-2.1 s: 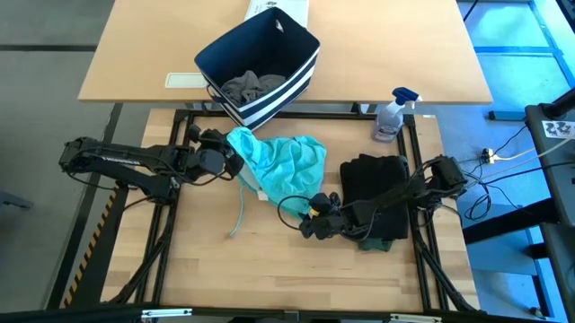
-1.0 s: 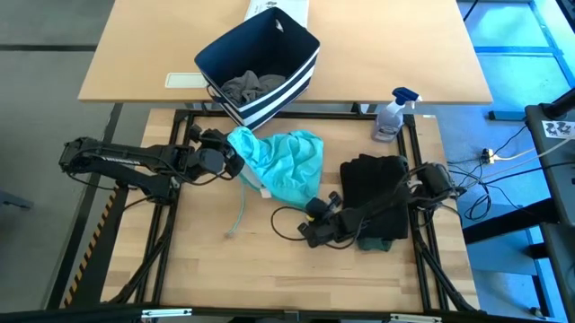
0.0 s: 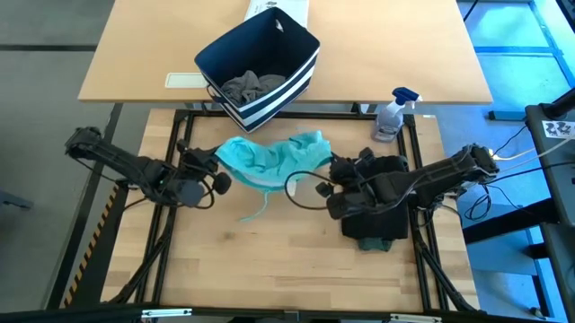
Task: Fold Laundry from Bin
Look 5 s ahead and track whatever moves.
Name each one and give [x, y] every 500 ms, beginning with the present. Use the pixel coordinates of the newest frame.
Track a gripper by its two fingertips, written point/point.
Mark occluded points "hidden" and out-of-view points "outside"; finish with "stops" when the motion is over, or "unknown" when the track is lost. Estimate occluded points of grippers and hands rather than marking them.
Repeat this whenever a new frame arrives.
turquoise shorts: [275, 161] [277, 176] [279, 183] [279, 183] [279, 183] [278, 183] [275, 184] [273, 185] stops
robot's left gripper: [226, 147]/[226, 147] [231, 194]/[233, 198] [245, 217]/[244, 229] [248, 229]/[246, 242] [255, 223]/[254, 234] [245, 211]/[244, 222] [236, 209]/[237, 218] [229, 211]/[230, 220] [228, 217]/[229, 226] stops
robot's right gripper: [330, 154]/[330, 153] [323, 164]/[323, 164] [318, 166]/[318, 166] stops

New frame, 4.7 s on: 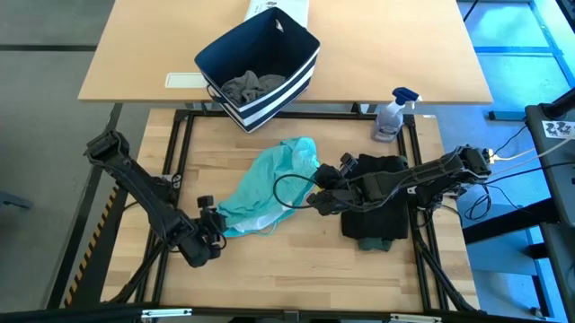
turquoise shorts: [270, 188] [270, 188] [271, 185] [274, 177] [276, 179] [276, 180] [277, 180] [281, 176] [285, 172] [284, 163] [274, 148]
robot's left gripper: [227, 219]/[228, 228] [224, 216]/[225, 225] [221, 209]/[221, 209] [223, 172]/[223, 172] [227, 174]/[227, 174] [228, 176]/[228, 176] [228, 174]/[228, 174] [227, 173]/[227, 173] [230, 166]/[230, 166] [221, 148]/[221, 148] [202, 127]/[202, 127]
robot's right gripper: [316, 169]/[316, 169] [316, 169]/[316, 169] [318, 169]/[318, 169] [320, 171]/[321, 171] [316, 192]/[322, 186] [320, 203]/[327, 197] [320, 211]/[327, 205] [328, 207]/[329, 205] [336, 174]/[337, 173] [346, 142]/[346, 142] [346, 125]/[347, 125]

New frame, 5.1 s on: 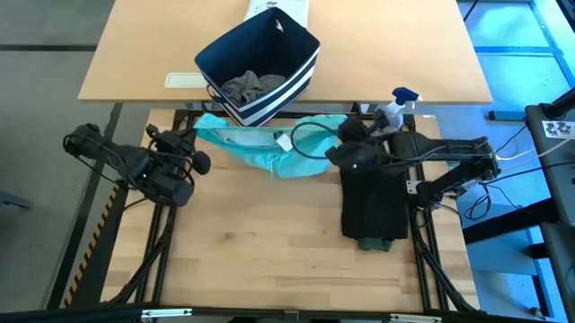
turquoise shorts: [271, 145] [265, 143] [277, 174] [278, 195] [279, 214] [279, 219] [279, 219] [275, 223] [270, 230] [264, 237] [263, 238]
robot's left gripper: [199, 124]/[199, 124] [197, 122]/[197, 122] [226, 182]/[226, 182] [208, 226]/[209, 227] [216, 243]/[218, 251] [227, 216]/[230, 225] [248, 206]/[249, 214] [226, 244]/[225, 251] [233, 234]/[233, 241] [229, 192]/[231, 198] [232, 184]/[235, 194]
robot's right gripper: [343, 122]/[343, 122] [332, 121]/[332, 121] [327, 191]/[327, 190] [326, 239]/[327, 238] [329, 274]/[328, 261] [325, 240]/[328, 227] [295, 208]/[298, 196] [294, 198]/[298, 186] [297, 185]/[302, 174] [280, 202]/[283, 189] [272, 233]/[273, 220]

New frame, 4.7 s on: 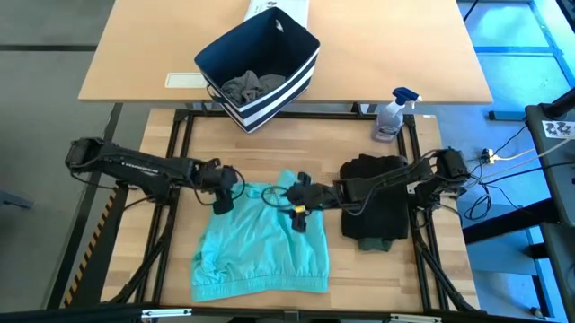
turquoise shorts: [262, 240] [264, 238] [266, 235] [270, 233] [277, 232] [282, 233] [285, 233] stops
robot's left gripper: [232, 186]/[234, 193] [231, 179]/[234, 188] [234, 178]/[234, 178] [233, 174]/[233, 174] [229, 177]/[230, 177] [237, 181]/[238, 187] [229, 181]/[231, 187] [241, 181]/[242, 188] [245, 180]/[245, 180] [247, 177]/[247, 177] [245, 172]/[245, 172]
robot's right gripper: [278, 211]/[280, 198] [274, 243]/[273, 230] [289, 244]/[290, 231] [296, 243]/[298, 230] [305, 245]/[307, 233] [307, 238]/[308, 225] [289, 240]/[290, 226] stops

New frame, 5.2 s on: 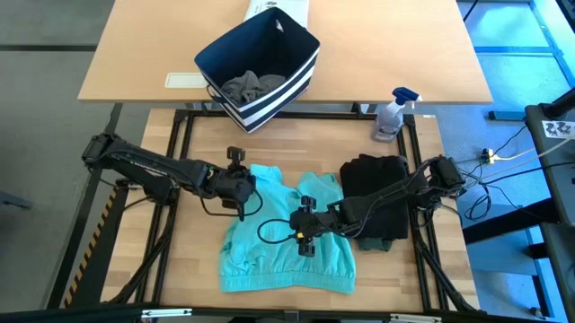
robot's left gripper: [251, 172]/[251, 172] [257, 179]/[257, 179] [265, 183]/[265, 185] [261, 191]/[258, 200] [252, 182]/[251, 191] [260, 203]/[256, 211] [254, 214]/[251, 223] [256, 222]/[253, 231] [260, 224]/[256, 233] stops
robot's right gripper: [289, 235]/[290, 222] [289, 233]/[291, 220] [295, 227]/[297, 214] [295, 227]/[298, 214] [295, 228]/[298, 214] [295, 228]/[297, 215] [294, 228]/[296, 215] [293, 228]/[295, 214] [278, 205]/[279, 192] [273, 189]/[271, 177] [269, 200]/[264, 189]

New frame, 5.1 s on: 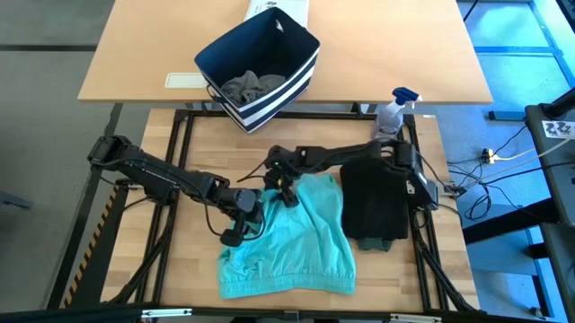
robot's left gripper: [262, 225]/[258, 235] [262, 225]/[258, 234] [256, 210]/[254, 220] [249, 203]/[248, 213] [254, 212]/[253, 221] [244, 230]/[242, 239] [243, 206]/[244, 215] [235, 204]/[236, 211] [236, 210]/[235, 218] [239, 210]/[239, 217] [241, 213]/[241, 213]
robot's right gripper: [270, 202]/[265, 191] [272, 199]/[270, 197] [276, 195]/[276, 195] [275, 207]/[275, 207] [283, 226]/[283, 226] [284, 220]/[284, 220] [285, 221]/[285, 221] [285, 220]/[285, 220] [285, 220]/[285, 220] [285, 220]/[285, 220] [285, 214]/[285, 214]

